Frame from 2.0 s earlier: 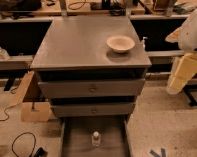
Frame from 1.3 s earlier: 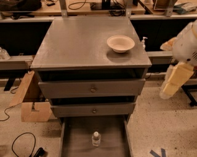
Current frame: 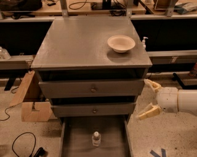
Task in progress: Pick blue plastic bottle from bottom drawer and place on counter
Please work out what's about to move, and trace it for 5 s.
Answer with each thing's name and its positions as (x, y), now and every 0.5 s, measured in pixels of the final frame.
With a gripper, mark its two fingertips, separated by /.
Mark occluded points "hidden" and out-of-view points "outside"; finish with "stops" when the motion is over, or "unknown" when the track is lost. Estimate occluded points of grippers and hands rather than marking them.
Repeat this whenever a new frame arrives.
clear plastic bottle with white cap: (96, 139) (96, 139) (96, 139) (96, 139) (96, 139) (96, 139) (96, 139) (96, 139) (96, 139) (97, 139) (100, 137)
robot gripper: (137, 118)/(145, 81) (132, 124)/(137, 87) (126, 130)/(129, 93) (120, 136)/(122, 100) (113, 143)/(115, 109) (108, 148)/(110, 116) (105, 148)/(107, 117) (99, 150)/(101, 121) (95, 149)/(96, 125) (94, 147)/(95, 128) (97, 144)/(98, 128)

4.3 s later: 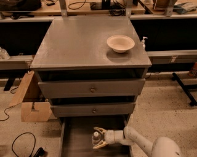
clear plastic bottle with white cap: (96, 139) (99, 138) (102, 136) (108, 132) (115, 116) (118, 98) (115, 80) (111, 63) (104, 39) (92, 25) (83, 22)
robot gripper: (94, 148)/(94, 128) (96, 145)/(97, 128) (98, 142)/(99, 127) (103, 136)/(104, 123) (110, 120)/(112, 106) (112, 101)/(115, 87) (108, 83)/(112, 70) (103, 65)/(108, 53) (94, 39)/(101, 28) (82, 23)/(89, 14) (74, 20)/(81, 11)

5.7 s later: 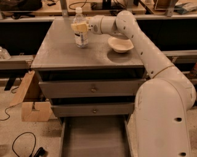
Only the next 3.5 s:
robot gripper: (72, 27)/(78, 19) (71, 27)/(78, 19) (71, 27)/(78, 19) (70, 29)/(81, 18) (75, 29)/(91, 13) (89, 26)/(105, 8) (111, 21)/(124, 1) (127, 16)/(140, 0)

